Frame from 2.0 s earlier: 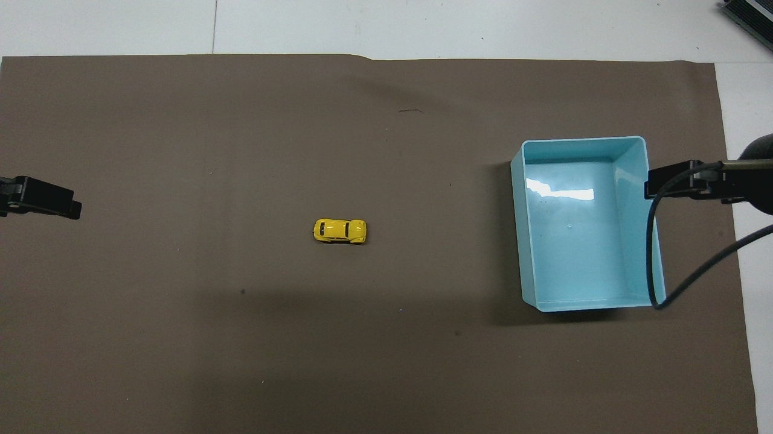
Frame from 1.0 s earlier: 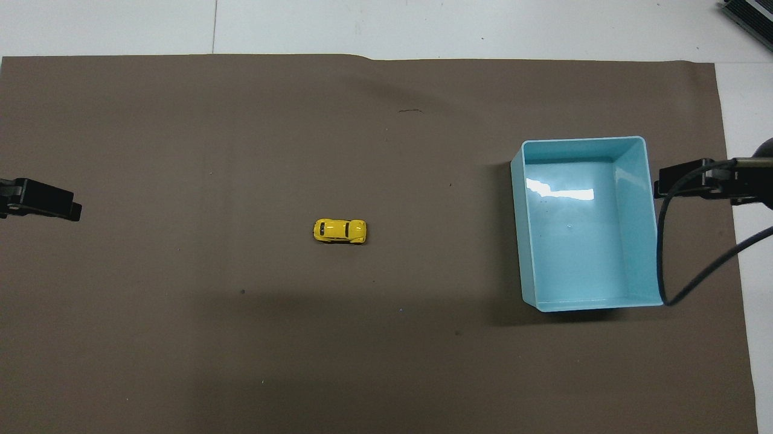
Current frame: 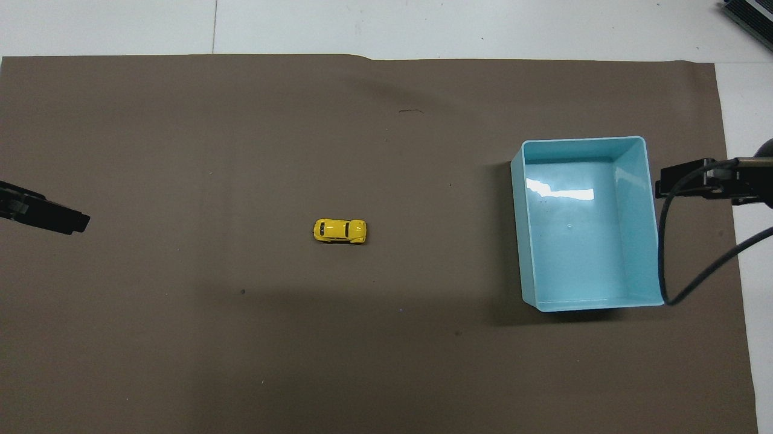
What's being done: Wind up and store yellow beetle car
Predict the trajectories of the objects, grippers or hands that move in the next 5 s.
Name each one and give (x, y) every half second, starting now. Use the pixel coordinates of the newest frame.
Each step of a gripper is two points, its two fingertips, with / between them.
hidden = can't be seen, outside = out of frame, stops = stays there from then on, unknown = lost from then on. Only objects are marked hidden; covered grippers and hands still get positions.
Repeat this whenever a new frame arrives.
robot's left gripper: (79, 221)/(16, 199) (72, 231)/(24, 189) (61, 240)/(36, 181) (80, 241)/(75, 177) (154, 227)/(156, 171) (224, 218)/(226, 170) (291, 232)/(288, 188) (329, 250)/(324, 206) (342, 248)/(335, 212) (340, 241)/(337, 221) (341, 251)/(338, 230)

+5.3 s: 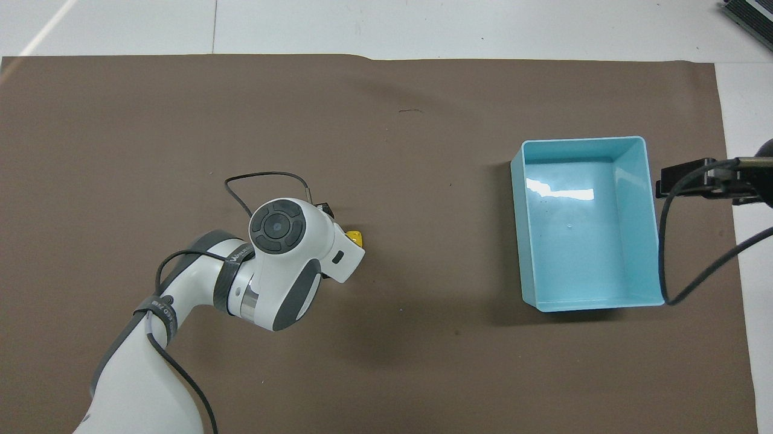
yellow beetle toy car: (336, 240) (311, 240) (288, 236) (273, 233) (325, 233) (467, 234) (486, 235) stops
robot's left gripper: (337, 252)/(334, 231) (311, 250)/(309, 229) (286, 245)/(284, 224) (269, 241)/(267, 220) (259, 242)/(256, 201) (250, 221)/(232, 179) (221, 197)/(177, 172) (148, 185)/(92, 175) (143, 188)/(85, 181) (140, 189)/(81, 183) (106, 192)/(45, 189)
robot's right gripper: (735, 195)/(663, 190) (735, 195)/(663, 190) (735, 195)/(663, 190) (735, 195)/(663, 190) (735, 195)/(663, 190) (735, 195)/(663, 190) (737, 216)/(665, 210) (727, 215)/(660, 235) (716, 178)/(681, 239) (652, 170)/(641, 237) (570, 182)/(566, 240)

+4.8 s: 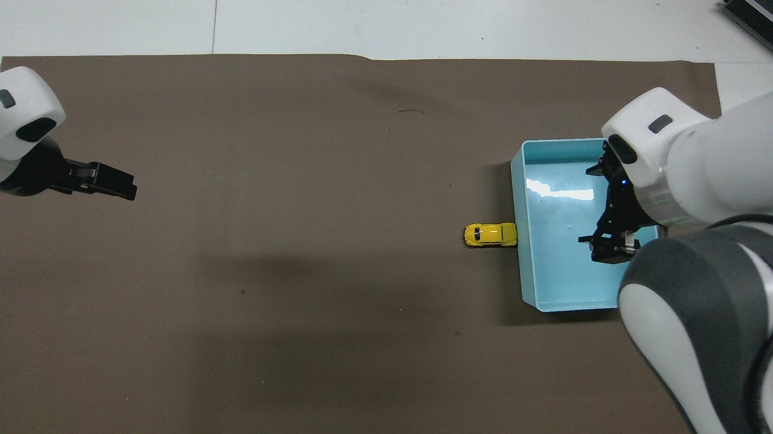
yellow beetle toy car: (492, 235) (492, 235) (492, 235) (492, 235) (492, 235) (490, 234) (472, 226) (463, 214) (483, 202) (548, 206) (586, 218)
robot's left gripper: (127, 191)/(68, 186) (94, 193)/(31, 191) (94, 195)/(29, 193) (89, 195)/(24, 193) stops
robot's right gripper: (591, 175)/(585, 237) (552, 191)/(549, 245) (524, 200)/(523, 249) (504, 208)/(503, 252) (491, 212)/(490, 250) (489, 222)/(489, 243) (482, 218)/(481, 236) (457, 202)/(454, 221) (477, 188)/(475, 209) (548, 192)/(548, 214) (588, 209)/(590, 230)

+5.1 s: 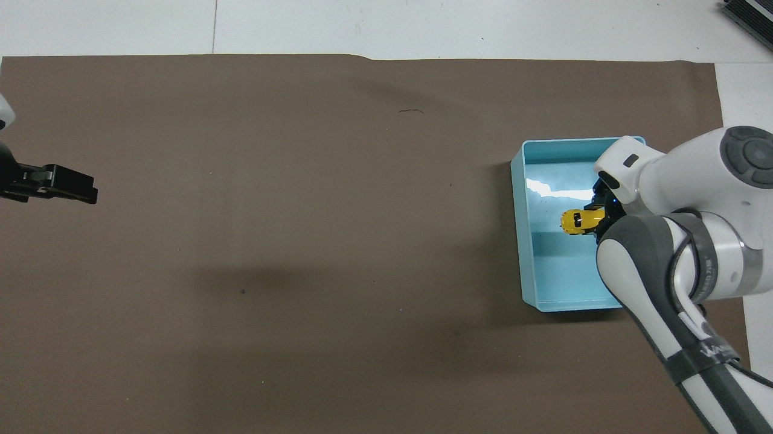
yellow beetle toy car: (589, 219) (576, 228) (571, 233) stops
robot's right gripper: (589, 210)/(590, 230) (575, 217)/(576, 237) (568, 222)/(569, 241) (567, 223)/(569, 242) (572, 205)/(574, 248) (586, 178)/(586, 225) (609, 169)/(592, 219) (641, 187)/(597, 223) (648, 196)/(591, 210) (660, 201)/(602, 203) (668, 203)/(610, 204)

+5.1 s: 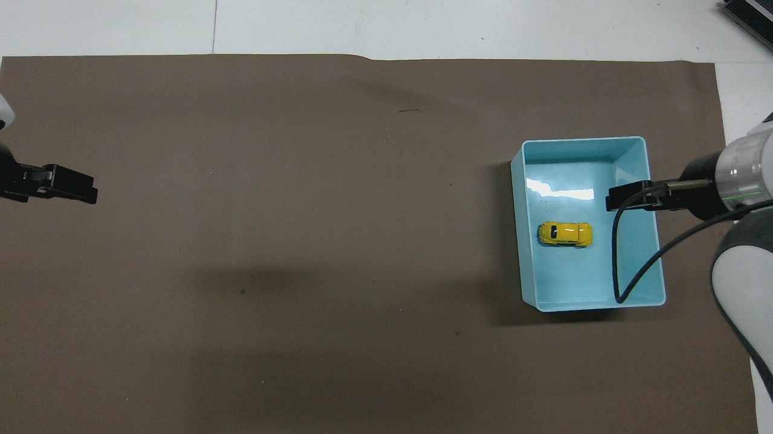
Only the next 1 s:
robot's right gripper: (669, 203)/(611, 204) (697, 220)/(638, 218) (717, 220)/(652, 220)

